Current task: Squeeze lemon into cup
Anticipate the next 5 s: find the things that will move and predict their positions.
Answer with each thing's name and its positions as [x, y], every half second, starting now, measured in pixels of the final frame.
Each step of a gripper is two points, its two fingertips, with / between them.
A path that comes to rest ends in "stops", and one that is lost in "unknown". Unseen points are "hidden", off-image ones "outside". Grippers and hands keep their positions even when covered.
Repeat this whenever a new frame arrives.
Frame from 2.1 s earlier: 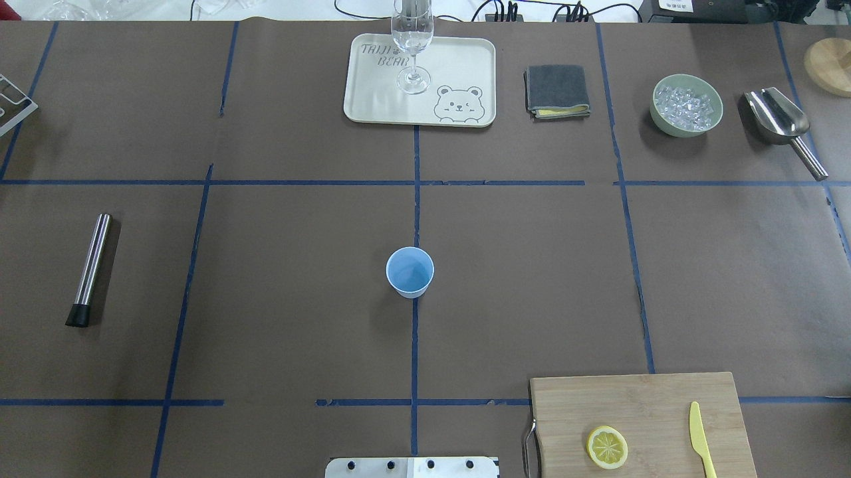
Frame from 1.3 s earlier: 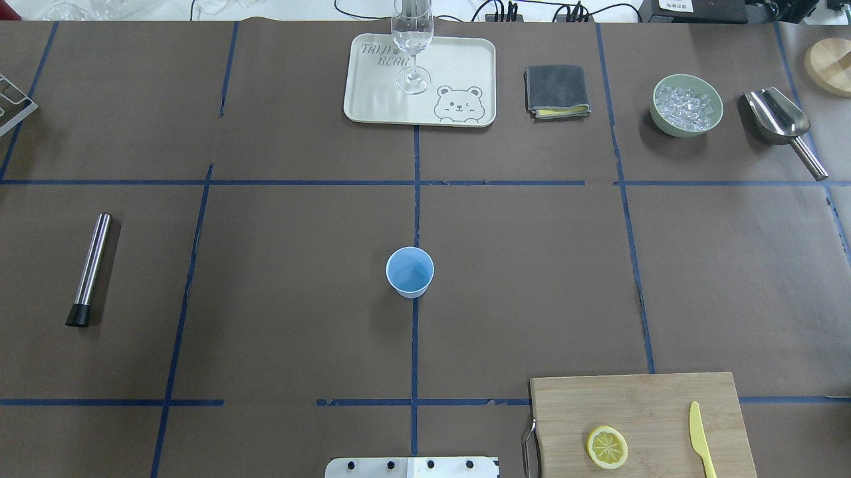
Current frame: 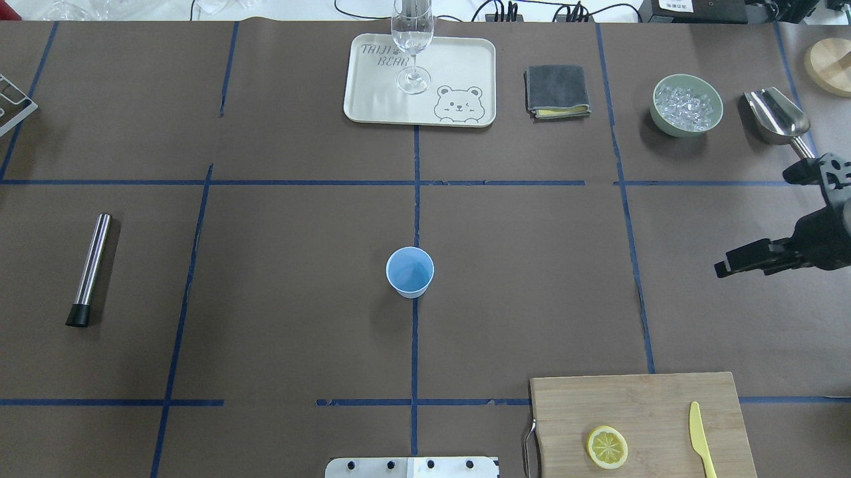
yellow lemon slice: [608, 447] [608, 447] [608, 447] [608, 447] [608, 447] [608, 447] [608, 447] [607, 445] [607, 441] [606, 433] [592, 413]
robot's right gripper: [722, 270]/[765, 268] [633, 344]/[682, 343] [585, 427]/[638, 427] [584, 448]/[638, 449] [584, 448]/[636, 449] [580, 447]/[631, 448] [583, 446]/[627, 447] [586, 445]/[624, 446] [588, 437]/[621, 438] [588, 429]/[621, 431] [569, 409]/[602, 412]

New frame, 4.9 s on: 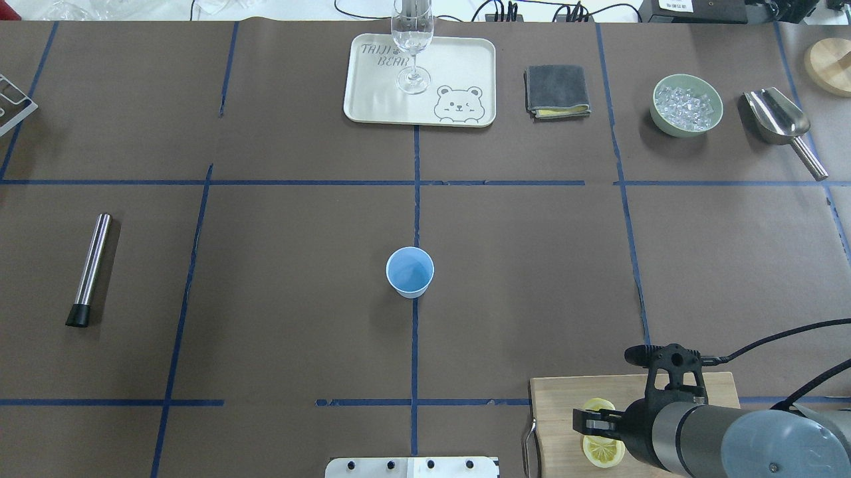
yellow lemon slice: [600, 420] [573, 396] [472, 315] [413, 262] [406, 258] [410, 265] [410, 273] stops
robot's left gripper: outside outside outside outside outside outside outside outside outside [20, 218]/[67, 218] [68, 230]/[113, 231]
robot's right gripper: [578, 416]/[611, 419] [528, 371]/[561, 378] [446, 300]/[479, 310] [396, 255]/[429, 267] [393, 253]/[425, 264] [395, 259]/[428, 271] [392, 263]/[430, 276] [388, 263]/[432, 278] [458, 244]/[511, 258] [585, 222]/[637, 225] [626, 226]/[678, 227]

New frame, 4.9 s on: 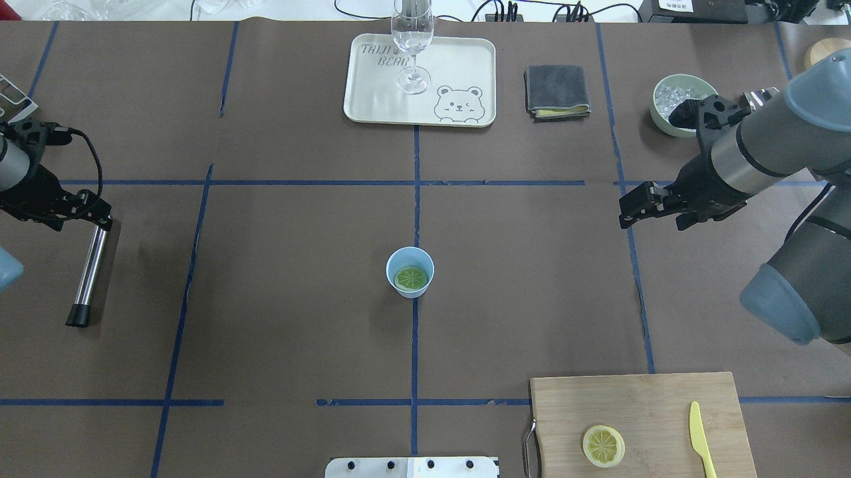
steel muddler with black tip: [90, 271] [90, 271] [90, 271] [91, 270] [96, 264] [129, 230] [214, 196] [297, 183] [375, 178] [393, 187] [399, 211]
robot's left gripper: [62, 226]/[108, 227] [76, 237]/[116, 239] [82, 241]/[116, 243] [86, 242]/[114, 243] [98, 238]/[112, 239] [138, 195]/[152, 198] [215, 156]/[229, 162] [315, 139]/[330, 148] [374, 145]/[390, 155] [387, 153]/[402, 163] [392, 181]/[409, 192]
robot's right gripper: [622, 224]/[674, 226] [628, 228]/[680, 229] [627, 228]/[680, 229] [627, 228]/[680, 229] [628, 228]/[680, 229] [627, 226]/[680, 227] [629, 227]/[682, 228] [635, 230]/[688, 231] stops

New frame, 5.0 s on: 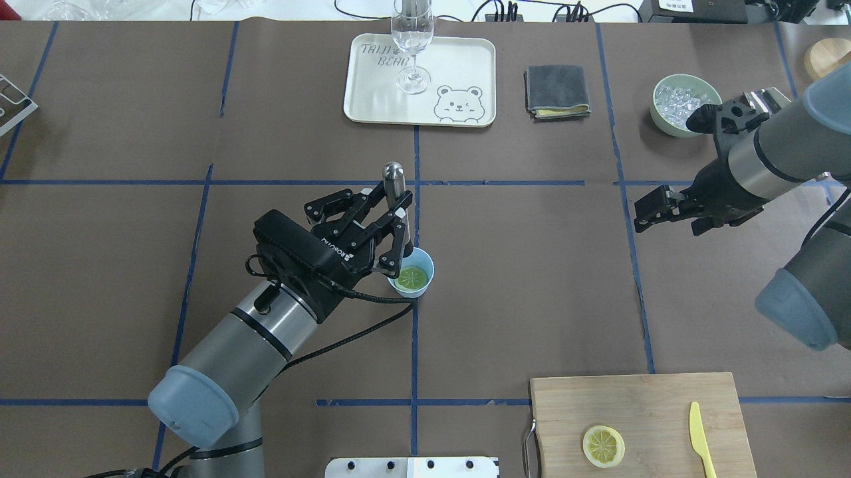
steel muddler with black tip: [399, 211] [405, 222] [411, 232] [413, 247] [414, 251] [413, 253] [415, 251] [420, 241] [418, 189] [374, 156] [289, 150]
robot's left gripper: [392, 181]/[409, 192] [404, 190]/[421, 201] [408, 201]/[424, 211] [413, 222]/[428, 233] [411, 228]/[426, 238] [410, 230]/[425, 240] [411, 232]/[425, 243] [423, 219]/[438, 231] [413, 152]/[432, 165] [354, 117]/[372, 127] [291, 121]/[307, 132]

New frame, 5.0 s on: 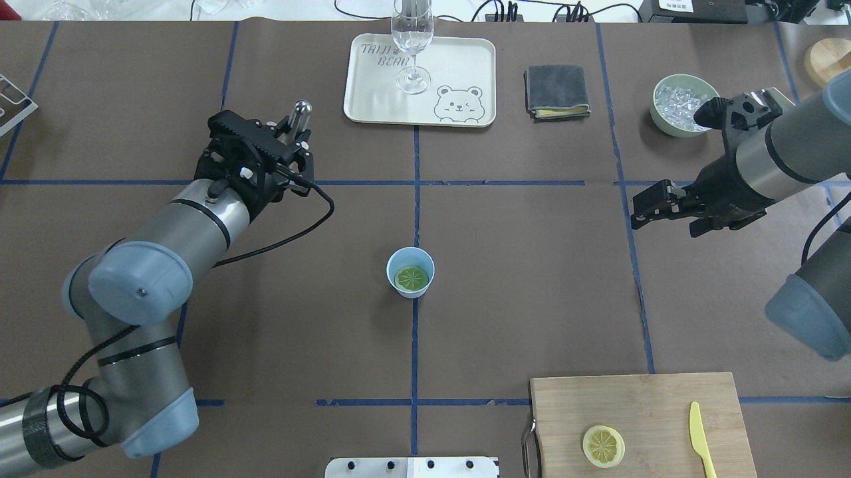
steel muddler with black tip: [289, 150] [208, 143] [131, 185] [84, 230] [58, 259] [59, 263] [69, 260] [80, 258] [86, 264] [91, 270] [92, 270]
robot's left gripper: [291, 121]/[307, 132] [217, 109]/[232, 119] [140, 147]/[154, 155] [83, 208]/[98, 212] [62, 229]/[77, 231] [61, 234]/[77, 235] [71, 231]/[86, 233] [83, 230]/[99, 231] [94, 239]/[110, 241] [96, 241]/[111, 243] [86, 238]/[119, 242]
robot's right gripper: [634, 225]/[688, 232] [634, 225]/[689, 232] [635, 225]/[689, 232] [635, 225]/[689, 232] [643, 223]/[697, 230] [651, 220]/[705, 229] stops

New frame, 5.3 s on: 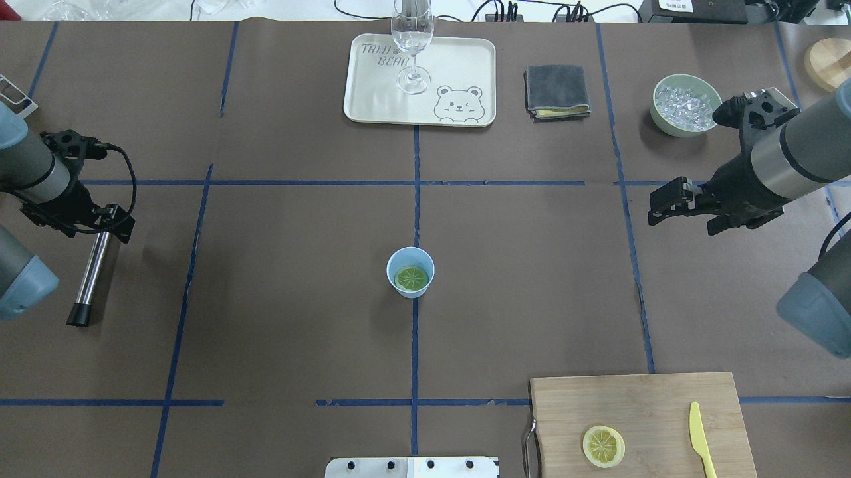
robot's left gripper: [78, 232]/[128, 237] [32, 195]/[84, 203] outside outside outside outside outside outside outside outside outside
robot's right gripper: [652, 220]/[707, 229] [692, 205]/[748, 213] [799, 192]/outside outside outside outside outside outside stops

